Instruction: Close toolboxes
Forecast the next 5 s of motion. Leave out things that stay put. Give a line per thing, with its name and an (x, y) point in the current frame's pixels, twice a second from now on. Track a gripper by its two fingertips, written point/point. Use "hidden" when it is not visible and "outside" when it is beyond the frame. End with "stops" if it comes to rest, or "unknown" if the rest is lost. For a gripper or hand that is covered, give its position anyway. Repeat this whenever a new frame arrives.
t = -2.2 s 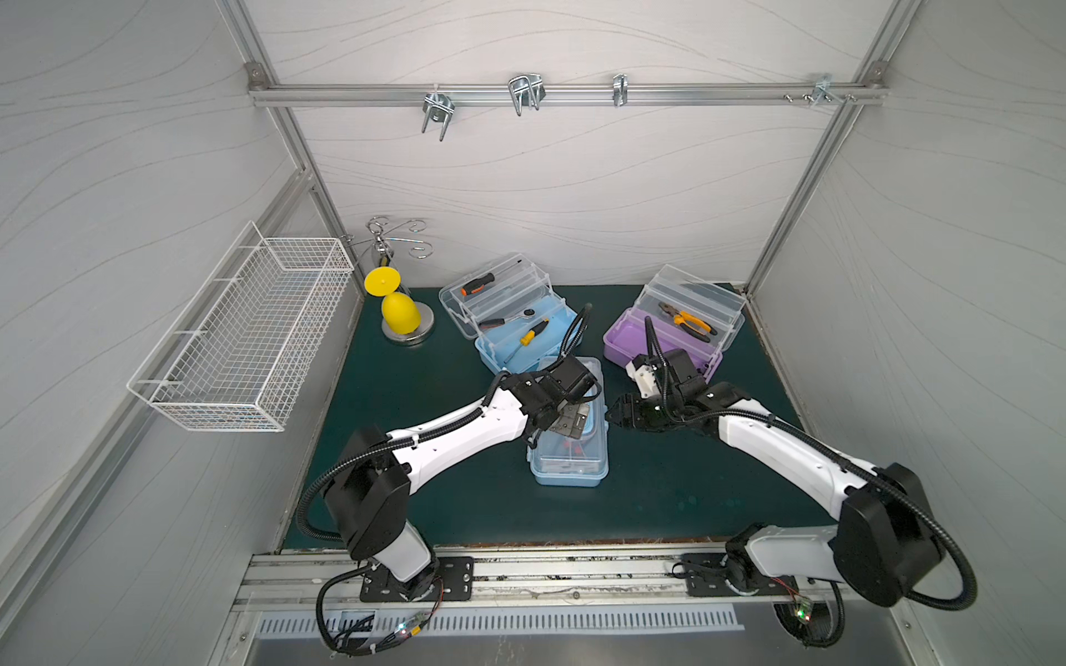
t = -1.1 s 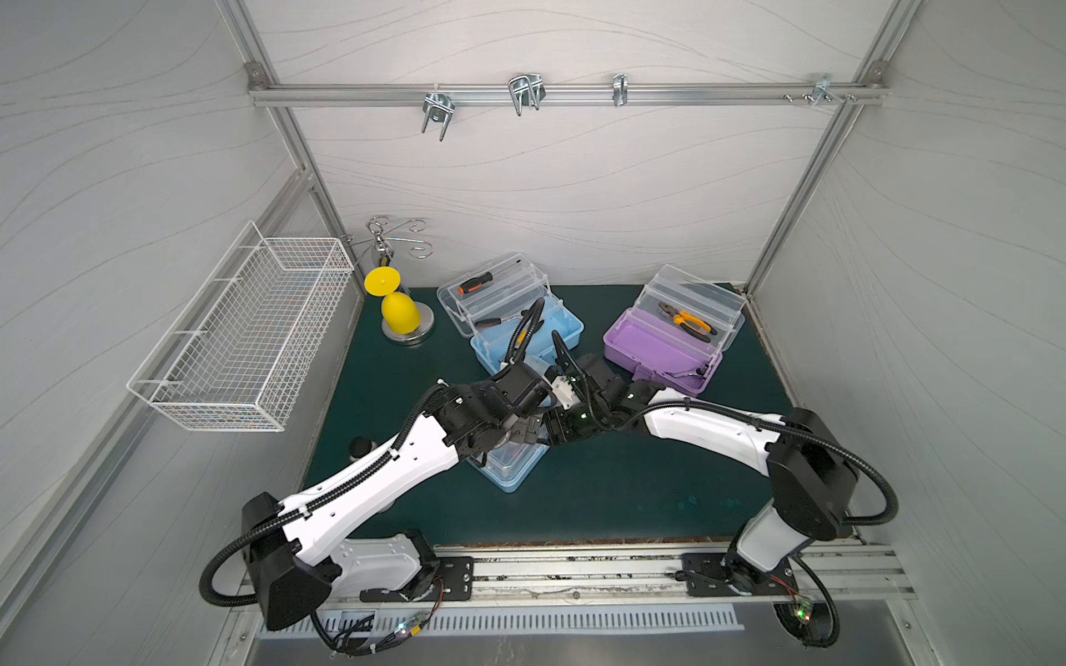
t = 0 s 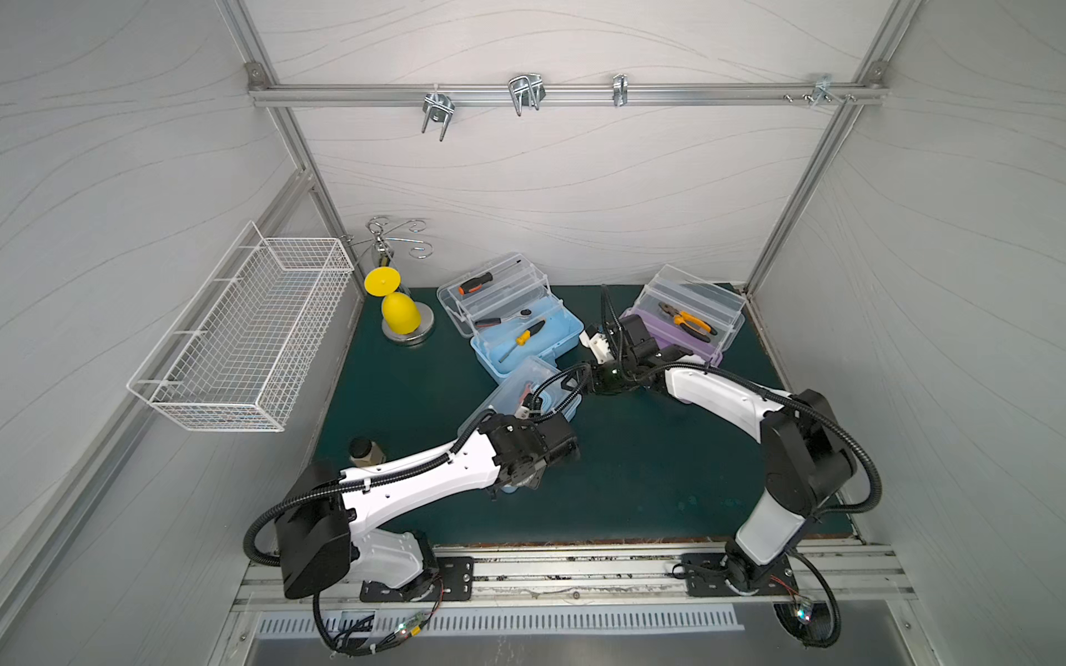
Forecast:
light blue toolbox with clear lid: (520, 421) (492, 421) (454, 421) (441, 421) stops
purple toolbox with clear lid: (675, 335) (675, 335) (675, 335) (675, 335) (675, 335) (675, 335) (674, 335) (663, 339) (619, 362) (610, 383) (611, 388)
robot's left gripper: (484, 441)/(525, 460) (455, 432)/(500, 438) (445, 423)/(489, 424) (455, 421)/(499, 421) (495, 416)/(538, 425) (517, 419)/(558, 431) (518, 418)/(559, 430) (517, 421)/(558, 431) (515, 422)/(557, 432) (513, 428)/(554, 437) (517, 432)/(556, 442)
robot's right gripper: (562, 385)/(580, 386) (544, 400)/(559, 399) (505, 409)/(521, 407) (515, 411)/(531, 409) (589, 360)/(610, 363) (678, 362)/(701, 372) (690, 378)/(710, 388) (688, 389)/(693, 392) (647, 417)/(654, 420) (644, 448)/(660, 454) (654, 394)/(679, 400)

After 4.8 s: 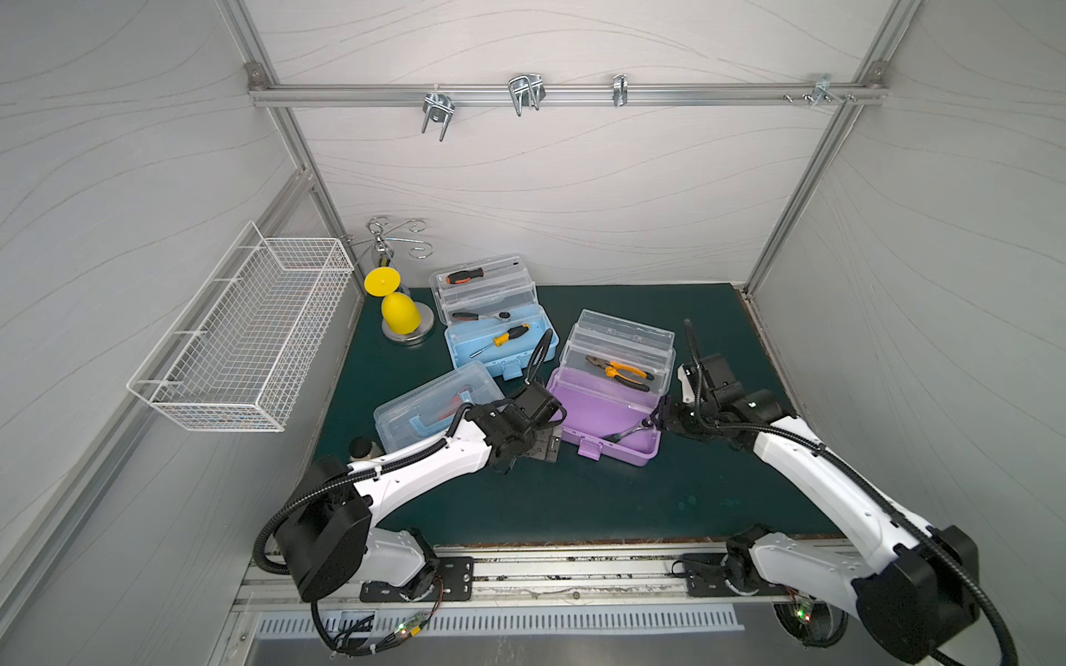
robot's left gripper: (514, 430)/(554, 440) (520, 441)/(559, 454) (528, 436)/(566, 449) (536, 432)/(573, 445) (534, 434)/(572, 447) (534, 434)/(572, 447) (534, 434)/(572, 446) (534, 433)/(572, 446) (533, 431)/(571, 444) (524, 433)/(563, 445) (524, 433)/(562, 445)
robot's right gripper: (653, 417)/(678, 424) (633, 356)/(658, 359) (613, 354)/(635, 355) (607, 362)/(626, 363) (603, 366)/(622, 366) (608, 366)/(623, 363) (613, 363)/(613, 363) (613, 383)/(620, 379) (615, 368)/(626, 359) (613, 374)/(624, 364) (616, 368)/(618, 366)

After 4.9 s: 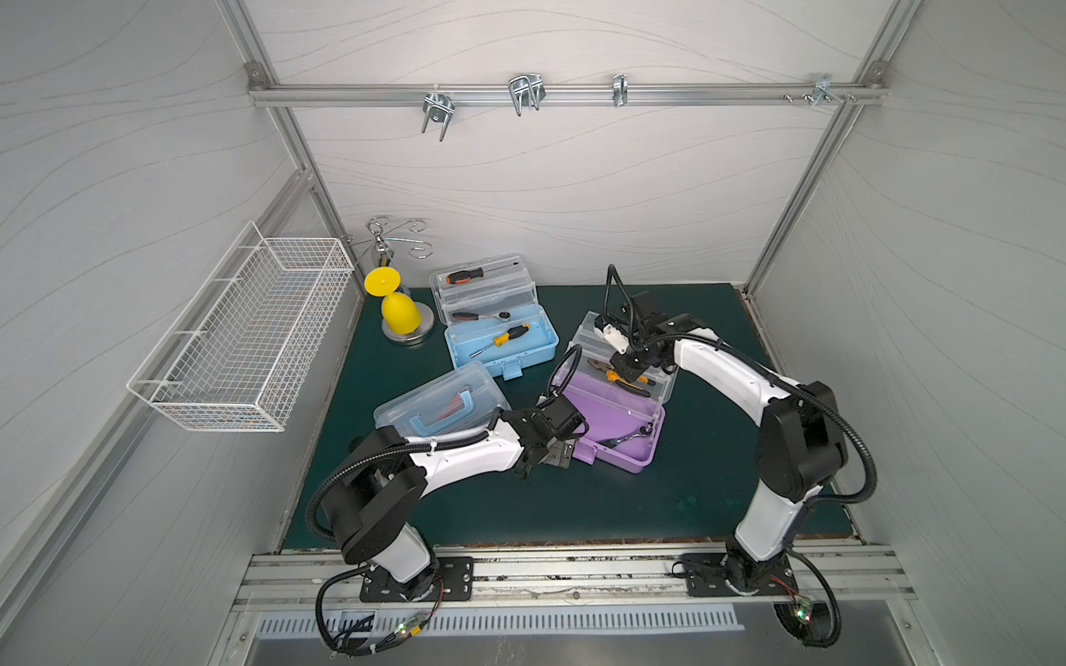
purple toolbox with clear lid: (608, 393) (604, 397) (601, 398) (599, 397) (594, 396) (591, 400) (591, 402) (588, 404) (585, 407) stops
robot's left gripper: (523, 433)/(562, 445) (526, 430)/(564, 444) (525, 432)/(562, 447) (525, 431)/(562, 446) (526, 426)/(564, 440) (522, 422)/(562, 433) (514, 422)/(555, 432) (504, 421)/(546, 430) (493, 422)/(536, 432) (486, 420)/(530, 429) (491, 400)/(534, 411)
robot's right gripper: (615, 369)/(620, 364) (616, 370)/(617, 369) (614, 373)/(615, 372) (598, 382)/(599, 381) (583, 399)/(586, 397) (576, 410)/(583, 406) (571, 419)/(582, 412) (564, 431)/(578, 420) (550, 445)/(583, 417) (540, 455)/(572, 425) (595, 456)/(637, 440)

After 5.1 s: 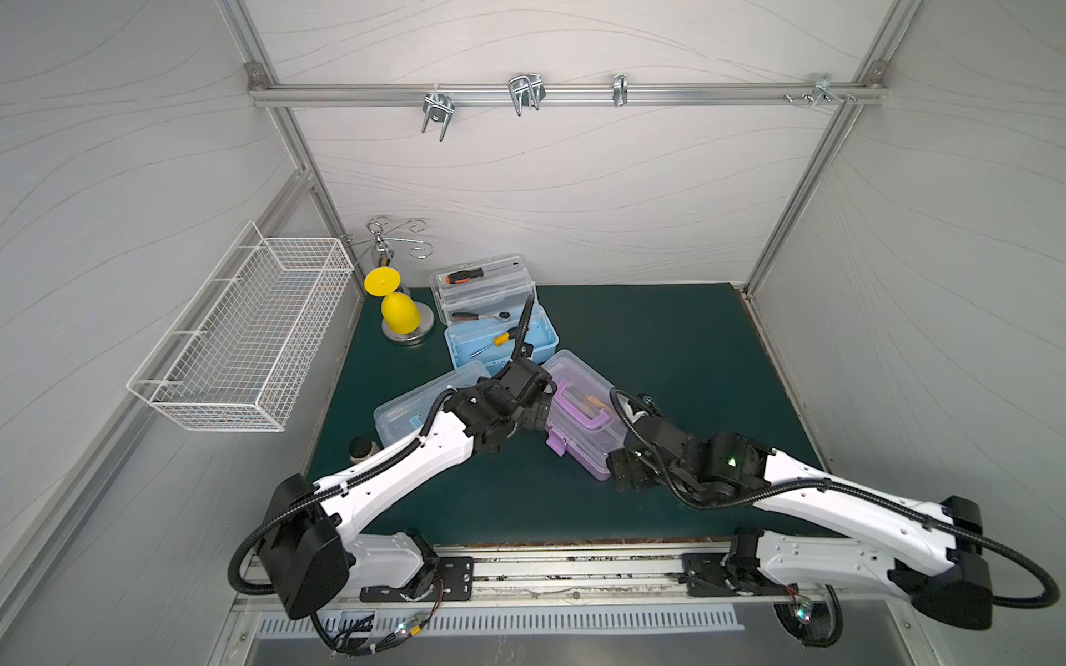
purple toolbox with clear lid: (581, 413) (581, 413) (586, 410) (608, 398) (611, 383) stops
robot's left gripper: (495, 388)/(538, 399) (519, 360)/(559, 372) (526, 366)/(563, 376) (543, 378)/(582, 389) (556, 409)/(593, 428) (546, 356)/(585, 373) (564, 340)/(600, 355) (565, 348)/(600, 362) (558, 369)/(594, 383) (560, 361)/(595, 378) (571, 341)/(604, 361)
robot's right gripper: (608, 462)/(651, 450) (616, 474)/(658, 467) (613, 461)/(656, 459) (643, 427)/(683, 436) (659, 399)/(696, 414) (659, 402)/(695, 418) (654, 401)/(685, 417) (644, 383)/(671, 397) (641, 374)/(667, 386) stops

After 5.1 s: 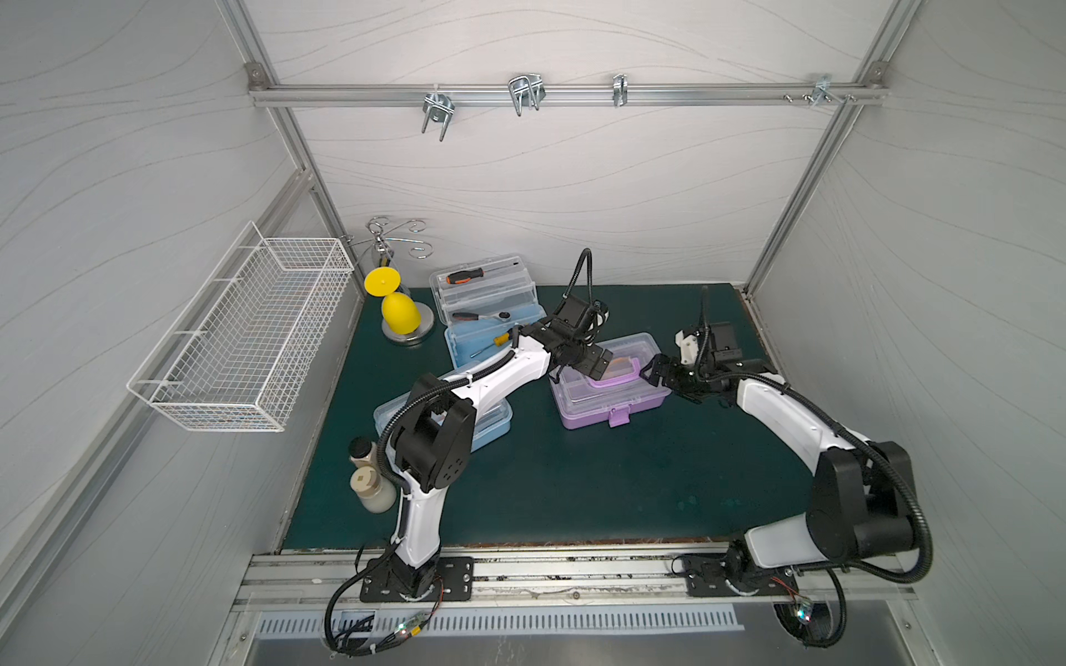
purple toolbox with clear lid: (611, 380) (610, 394) (609, 412) (606, 413) (606, 413) (598, 410) (593, 408) stops
robot's left gripper: (574, 343)/(606, 363) (587, 368)/(617, 390) (582, 394)/(617, 413) (575, 397)/(611, 413) (570, 397)/(607, 412) (558, 395)/(596, 408) stops
robot's right gripper: (640, 374)/(668, 386) (639, 366)/(668, 377) (630, 363)/(658, 373) (651, 372)/(680, 385) (627, 406)/(648, 416) (608, 390)/(627, 400) (632, 408)/(657, 414) (629, 448)/(653, 449) (623, 435)/(646, 436) stops

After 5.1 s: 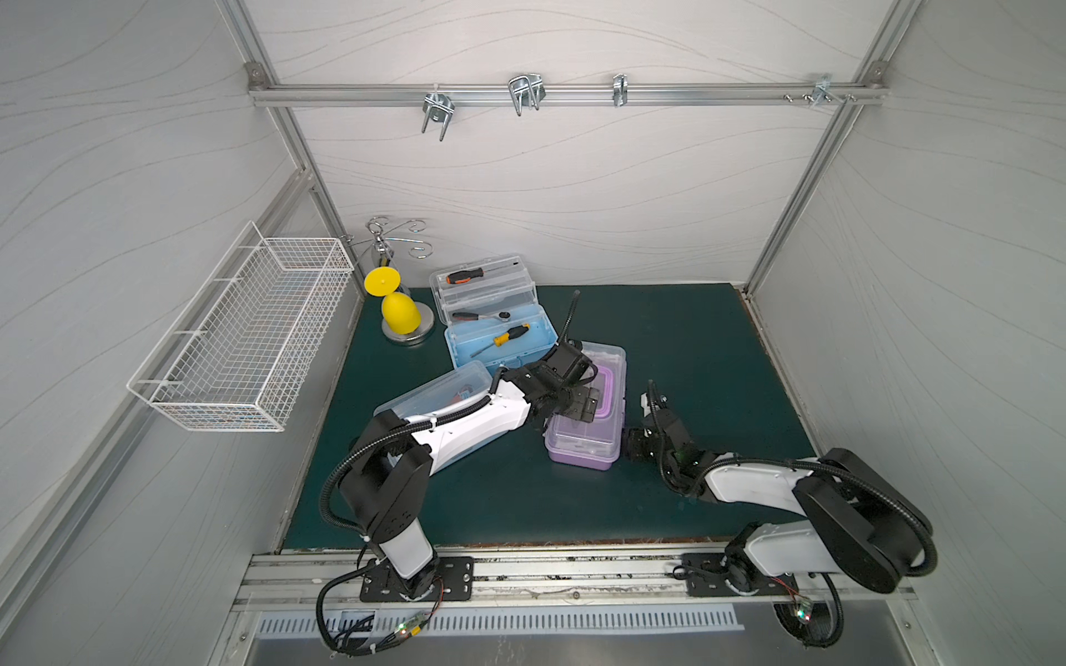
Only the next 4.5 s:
robot's right gripper: (620, 433)/(643, 433) (606, 430)/(628, 428) (607, 423)/(629, 421) (616, 414)/(640, 412) (618, 409)/(642, 408) (611, 417)/(626, 420) (615, 410)/(627, 414) (613, 398)/(622, 401) stops

